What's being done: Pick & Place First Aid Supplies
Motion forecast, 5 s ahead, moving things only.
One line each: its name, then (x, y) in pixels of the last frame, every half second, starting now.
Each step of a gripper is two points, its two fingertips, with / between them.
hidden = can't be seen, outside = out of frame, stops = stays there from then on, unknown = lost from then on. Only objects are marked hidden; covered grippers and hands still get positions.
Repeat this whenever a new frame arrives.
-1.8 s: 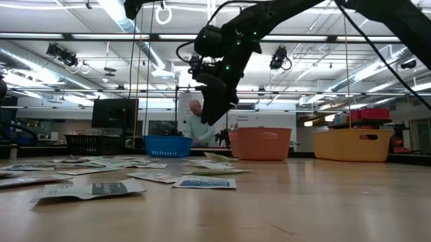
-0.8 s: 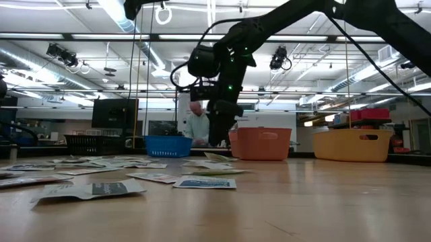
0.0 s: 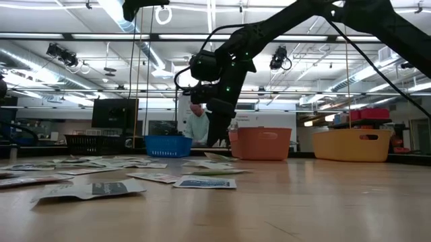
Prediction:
pale yellow-white packet: (221, 157) (221, 157) (221, 157) (221, 157) (223, 158) (223, 154) (222, 150) (221, 140) (222, 112) (255, 104) (291, 100)
robot's left gripper: (169, 2)/outside (169, 3)/outside (169, 3)/outside (169, 2)/outside (169, 2)/outside (169, 2)/outside outside outside stops
robot's right gripper: (209, 145)/(210, 144) (205, 146)/(209, 145) (204, 148)/(208, 146) (209, 154)/(214, 150) (215, 157)/(218, 153) (217, 155)/(217, 155) (220, 156)/(220, 156) (211, 137)/(211, 137) (211, 106)/(211, 106) (246, 99)/(246, 99) (284, 94)/(284, 94)

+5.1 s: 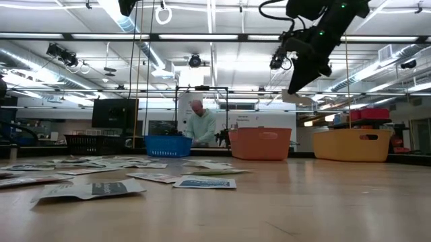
pale yellow-white packet: (298, 99) (310, 103) (332, 110) (329, 115) (328, 115) (336, 96) (342, 91) (348, 107) (346, 120) hidden hidden
robot's right gripper: (289, 94)/(289, 94) (302, 100)/(302, 100) (329, 108)/(329, 108) (331, 115)/(331, 115) (331, 115)/(331, 115) (333, 89)/(333, 89) (338, 85)/(339, 85) (344, 100)/(344, 100) (340, 116)/(340, 116) (346, 126)/(346, 126) (348, 131)/(350, 130)

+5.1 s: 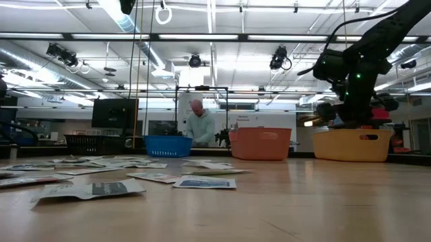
robot's left gripper: outside outside outside outside (155, 6)/outside (151, 26)/(150, 11) (151, 29)/(151, 15) (152, 31)/(152, 18) stops
robot's right gripper: (347, 131)/(350, 130) (325, 124)/(336, 123) (288, 94)/(292, 101) (298, 82)/(295, 90) (299, 84)/(294, 93) (294, 85)/(285, 93) (266, 75)/(257, 81) (271, 110)/(250, 111) (264, 132)/(244, 129) (238, 107)/(222, 107) (254, 139)/(232, 138)

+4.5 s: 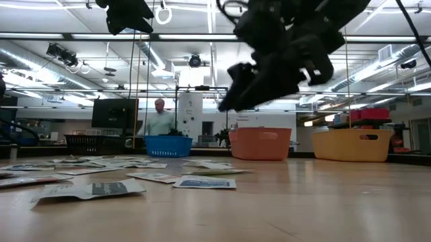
yellow-green packet: (218, 172) (218, 172) (218, 172) (217, 170) (217, 167) (224, 135) (232, 103) (239, 71) (265, 95) (293, 111) (322, 119)
robot's left gripper: (152, 32)/(153, 19) (152, 32)/(153, 20) (153, 33)/(154, 22) (153, 33)/(154, 22) (153, 33)/(154, 22) (154, 32)/(155, 20) (160, 24)/(162, 11) (167, 15)/(169, 1) (167, 15)/(170, 1) stops
robot's right gripper: (238, 107)/(222, 107) (254, 139)/(232, 138) (259, 173)/(234, 168) (254, 177)/(242, 174) (246, 175)/(246, 175) (238, 141)/(238, 141) (233, 81)/(233, 81) (249, 67)/(249, 67) (270, 93)/(270, 93) (296, 113)/(296, 113) (329, 117)/(329, 117)

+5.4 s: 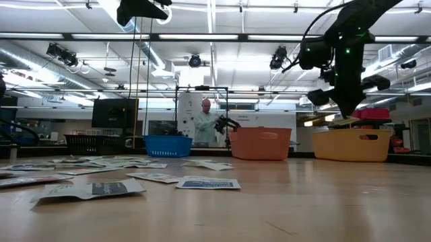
robot's left gripper: (167, 18)/(171, 5) (167, 18)/(171, 5) (168, 18)/(171, 5) (169, 16)/(172, 3) (169, 15)/(172, 2) (169, 15)/(173, 2) (169, 14)/(173, 1) (170, 12)/outside stops
robot's right gripper: (344, 119)/(344, 119) (344, 127)/(344, 127) (341, 127)/(347, 126) (306, 120)/(317, 119) (258, 85)/(261, 91) (264, 54)/(258, 64) (262, 71)/(250, 87) (240, 107)/(236, 118) (213, 106)/(217, 116) (210, 126)/(221, 136) (191, 130)/(209, 136)

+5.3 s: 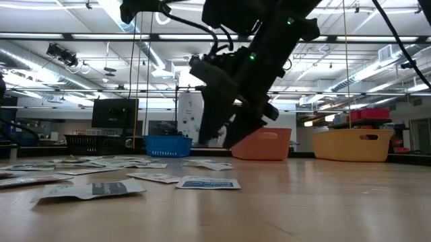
white packet: (208, 165) (208, 165) (208, 165) (208, 165) (207, 165) (206, 163) (205, 162) (202, 149) (197, 104) (201, 26) hidden
robot's left gripper: (171, 10)/outside (171, 10)/outside (170, 11)/outside (170, 12)/outside (170, 12)/outside (170, 12)/outside (170, 12)/outside (170, 11)/outside (173, 6)/outside outside outside
robot's right gripper: (201, 140)/(224, 145) (199, 139)/(219, 141) (199, 163)/(222, 164) (206, 167)/(225, 168) (208, 167)/(221, 168) (208, 167)/(219, 168) (205, 162)/(214, 164) (201, 149)/(209, 153) (196, 107)/(203, 113) (202, 23)/(206, 34) outside

